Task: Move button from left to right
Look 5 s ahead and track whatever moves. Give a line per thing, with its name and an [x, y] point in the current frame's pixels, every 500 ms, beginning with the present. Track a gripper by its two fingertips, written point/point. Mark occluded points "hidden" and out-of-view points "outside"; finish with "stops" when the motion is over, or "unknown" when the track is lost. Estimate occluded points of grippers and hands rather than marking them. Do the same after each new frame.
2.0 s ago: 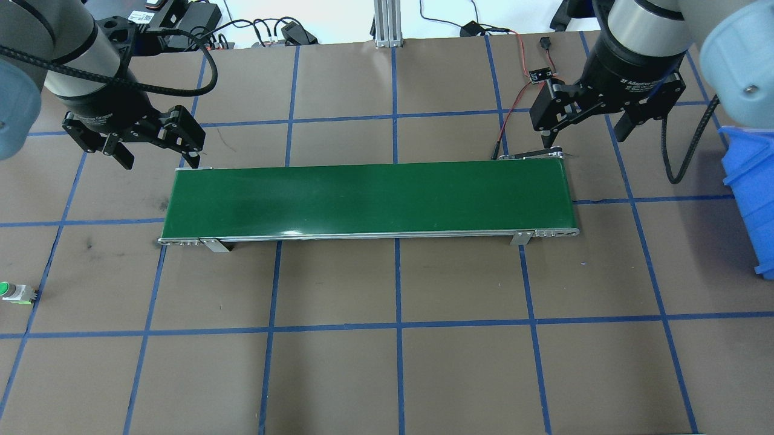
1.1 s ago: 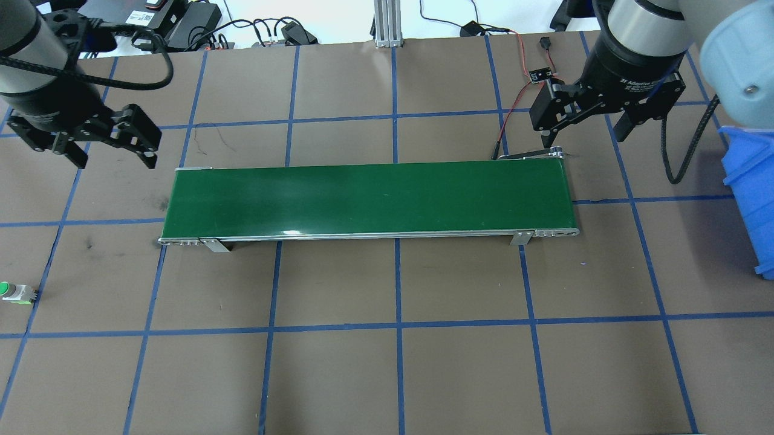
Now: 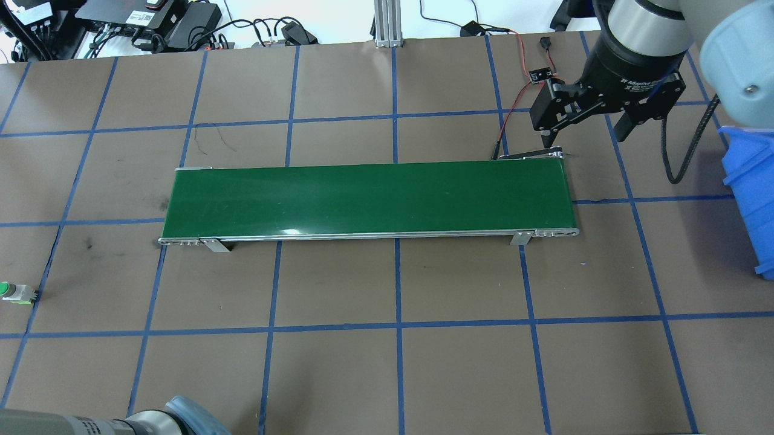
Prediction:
green push button with white body: [17, 292] [17, 292] [17, 292] [17, 292] [17, 292] [17, 292] [10, 277] [20, 231] [90, 194] [142, 184] [165, 180]
robot's left gripper: outside outside outside/[3, 266] outside/[18, 282] outside/[26, 289] [15, 299]/[15, 299] [13, 284]/[13, 284] [24, 233]/[24, 233] [102, 195]/[102, 195] [151, 186]/[151, 186] [177, 180]/[177, 180]

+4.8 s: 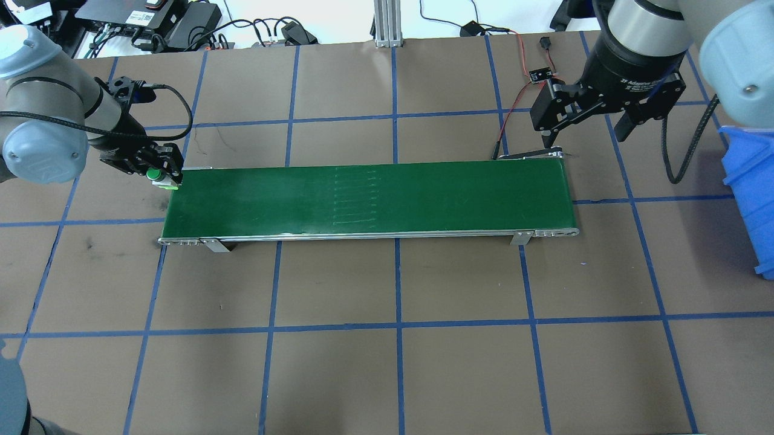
green push button with white body: [162, 179] [169, 182] [180, 187] [200, 190] [226, 188] [250, 188] [275, 187] [303, 187] [330, 186] [357, 185] [386, 184]
robot's left gripper: [170, 180]/[170, 180] [175, 182]/[185, 182] [161, 186]/[196, 184] [162, 192]/[204, 186] [180, 193]/[230, 181] [143, 176]/[202, 168] [128, 167]/[190, 159] stops
robot's right gripper: [548, 142]/[618, 136] [548, 142]/[619, 136] [549, 142]/[619, 136] [549, 142]/[619, 136] [548, 142]/[618, 136] [542, 143]/[610, 137] [520, 141]/[577, 136] [512, 146]/[566, 142] [512, 155]/[562, 156] [524, 150]/[568, 154] [516, 147]/[560, 157]

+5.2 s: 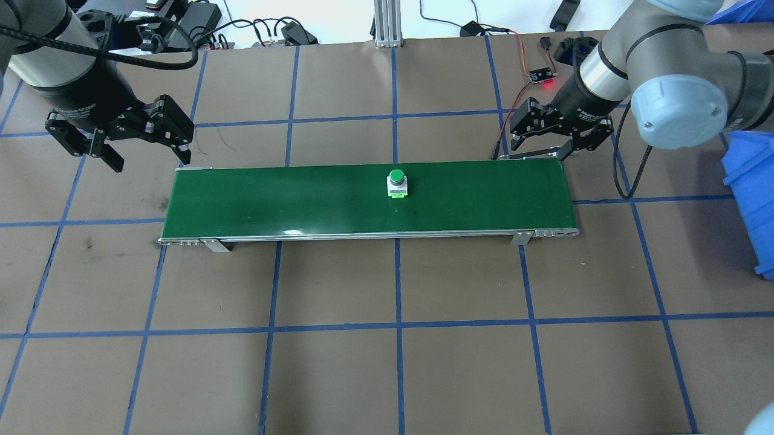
green push button with white body: [397, 184] [424, 182] [452, 182] [480, 182] [505, 180] [532, 162] [655, 125] [759, 133] hidden hidden hidden
robot's right gripper: [515, 147]/[560, 157] [505, 149]/[548, 160] [466, 151]/[509, 163] [466, 166]/[502, 174] [497, 186]/[497, 186] [526, 164]/[526, 164] [656, 127]/[656, 127] outside outside outside outside

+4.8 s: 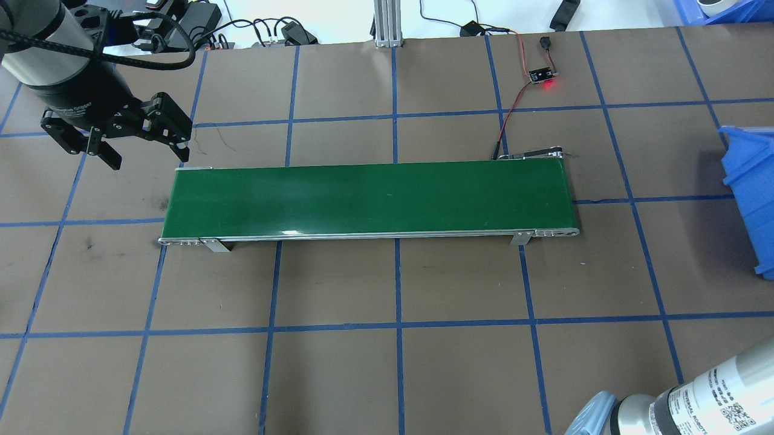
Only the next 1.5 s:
robot's right gripper: outside outside outside [666, 122]/[736, 106]

